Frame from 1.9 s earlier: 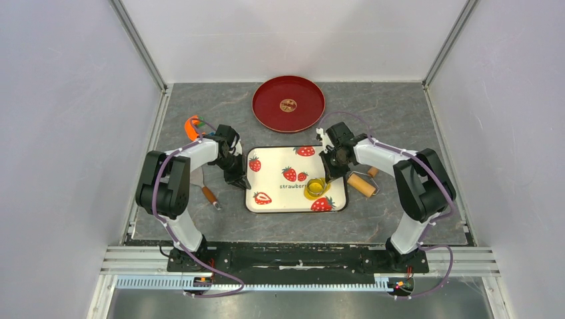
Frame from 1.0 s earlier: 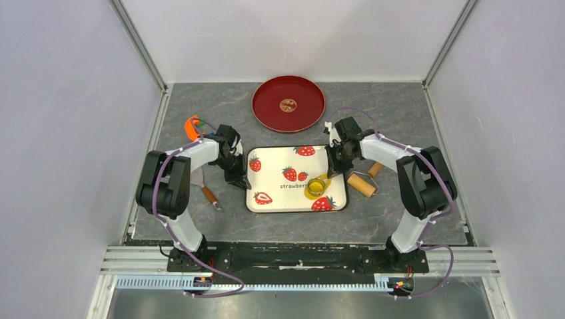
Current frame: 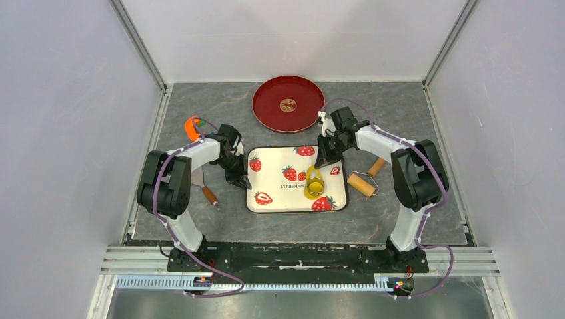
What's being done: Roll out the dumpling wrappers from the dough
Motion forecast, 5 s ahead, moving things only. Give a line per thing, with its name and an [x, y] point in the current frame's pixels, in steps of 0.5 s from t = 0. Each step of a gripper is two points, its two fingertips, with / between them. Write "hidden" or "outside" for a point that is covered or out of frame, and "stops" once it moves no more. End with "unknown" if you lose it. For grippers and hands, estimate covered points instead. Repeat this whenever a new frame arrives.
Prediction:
yellow dough scrap strip: [314, 183] [312, 184] [310, 186] [311, 185] [312, 184] [321, 163] [323, 148] [320, 138] [303, 132] [266, 147] [268, 163]
metal ring cutter: [315, 187] [315, 187] [315, 187] [316, 186] [316, 185] [321, 171] [324, 166] [325, 167] [322, 164] [316, 157] [310, 153]
robot's right gripper: [316, 166]/[317, 166] [308, 165]/[308, 165] [297, 173]/[297, 172] [301, 185]/[302, 185] [308, 174]/[309, 173] [333, 145]/[334, 145] [330, 140]/[330, 139] [324, 121]/[325, 121] [306, 119]/[307, 119] [268, 134]/[268, 134] [267, 158]/[271, 156]

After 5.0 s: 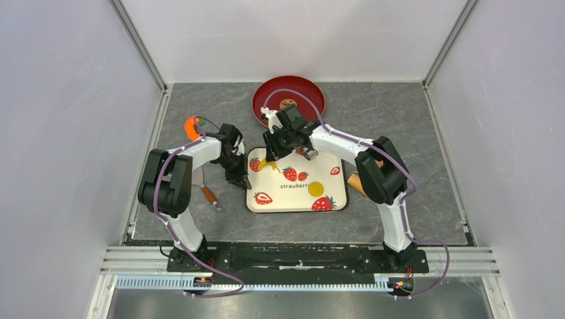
metal ring cutter: [310, 152] [311, 153] [312, 154] [314, 156] [318, 161] [327, 168] [332, 171] [336, 173] [336, 177] [333, 179] [337, 164]
robot's right gripper: [267, 159]/[272, 156] [269, 159]/[284, 148] [279, 133]/[297, 123] [317, 133]/[329, 131] [314, 149]/[319, 150] [315, 159]/[316, 160] [314, 154]/[319, 154] [323, 159]/[331, 158] [330, 172]/[336, 171] [330, 173]/[331, 173] [328, 157]/[328, 157]

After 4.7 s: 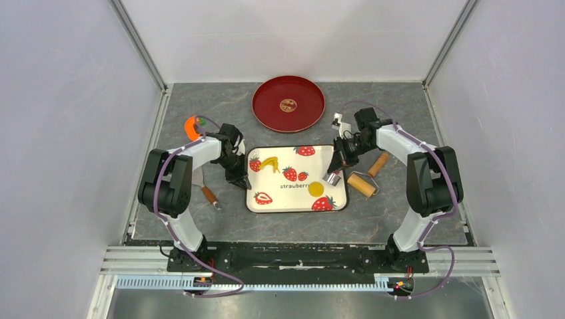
strawberry-print tray: [296, 179] [296, 179] [296, 179] [296, 179] [296, 179] [296, 179] [298, 185] [300, 193] [301, 200] stops
round red plate: [288, 104] [288, 104] [288, 104] [288, 104] [288, 104] [288, 104] [299, 115] [310, 126] [316, 131] stops
yellow dough scrap strip: [269, 164] [269, 164] [269, 164] [269, 164] [269, 164] [269, 164] [272, 169] [275, 175] [277, 181] stops
round yellow dough wrapper: [316, 189] [316, 189] [316, 189] [316, 189] [316, 189] [316, 189] [317, 196] [319, 205] [321, 212] stops
metal ring cutter: [332, 178] [342, 151] [364, 145] [372, 143] [373, 144] hidden hidden [373, 144] stops
robot's left gripper: [249, 189]/[249, 189] [249, 189]/[249, 189] [249, 189]/[249, 189] [249, 188]/[249, 188] [249, 188]/[249, 188] [249, 188]/[249, 188] [250, 192]/[250, 192] [252, 200]/[252, 200] [244, 189]/[259, 184] [207, 184]/[224, 171] [209, 206]/[220, 198]
robot's right gripper: [328, 171]/[329, 171] [340, 143]/[340, 143] [364, 133]/[364, 133] [363, 136]/[377, 135] [327, 127]/[339, 125] [299, 117]/[300, 118] [305, 136]/[306, 136] [315, 159]/[316, 159] [311, 154]/[324, 152] [314, 149]/[333, 146] [315, 150]/[334, 147]

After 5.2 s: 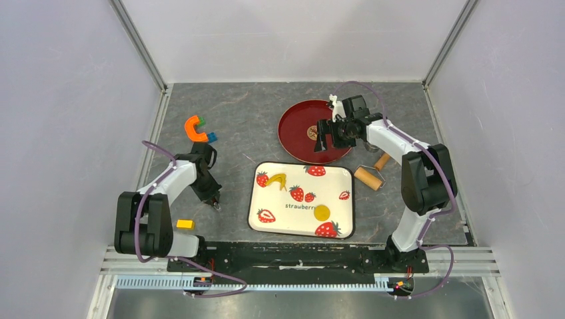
metal scraper with wooden handle: [204, 187] [204, 174] [219, 144] [263, 142] [276, 148] [286, 154] [285, 161] [284, 169] [291, 185] [292, 193] [294, 194]
robot's left gripper: [216, 203]/[216, 202] [211, 191]/[211, 190] [221, 163]/[221, 163] [251, 169]/[251, 169] [258, 174]/[258, 174] [260, 170]/[260, 170] [259, 171]/[259, 171] [255, 182]/[255, 182] [261, 192]/[261, 192] stops
robot's right gripper: [315, 150]/[335, 147] [315, 149]/[335, 146] [319, 142]/[339, 141] [321, 138]/[339, 137] [315, 142]/[330, 142] [305, 154]/[318, 154] [306, 156]/[321, 155] [328, 167]/[346, 165] [342, 192]/[362, 192] [346, 191]/[359, 192] [346, 190]/[353, 190]

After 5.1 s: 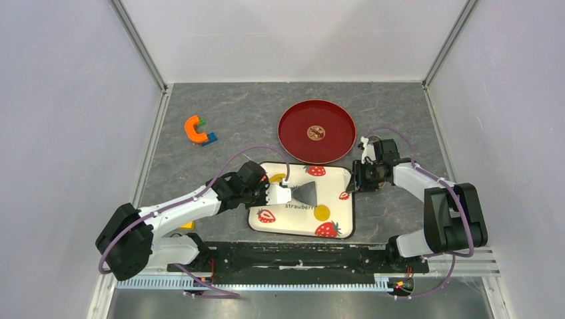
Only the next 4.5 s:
strawberry-print tray: [301, 200] [301, 200] [300, 204] [301, 208] stops
yellow dough scrap strip: [277, 181] [277, 181] [274, 187] [272, 190] [271, 192] [271, 192] hidden hidden hidden hidden
metal scraper with wooden handle: [294, 194] [294, 195] [293, 199] [293, 203] [293, 207] [295, 206] [297, 200] [300, 200] [302, 203] [304, 204]
robot's left gripper: [263, 196]/[263, 197] [263, 196]/[263, 197] [262, 198]/[262, 198] [262, 200]/[262, 201] [260, 205]/[260, 206] [262, 205]/[262, 205] [266, 199]/[266, 200] [268, 201]/[268, 201] [268, 202]/[268, 203] [271, 204]/[271, 205]

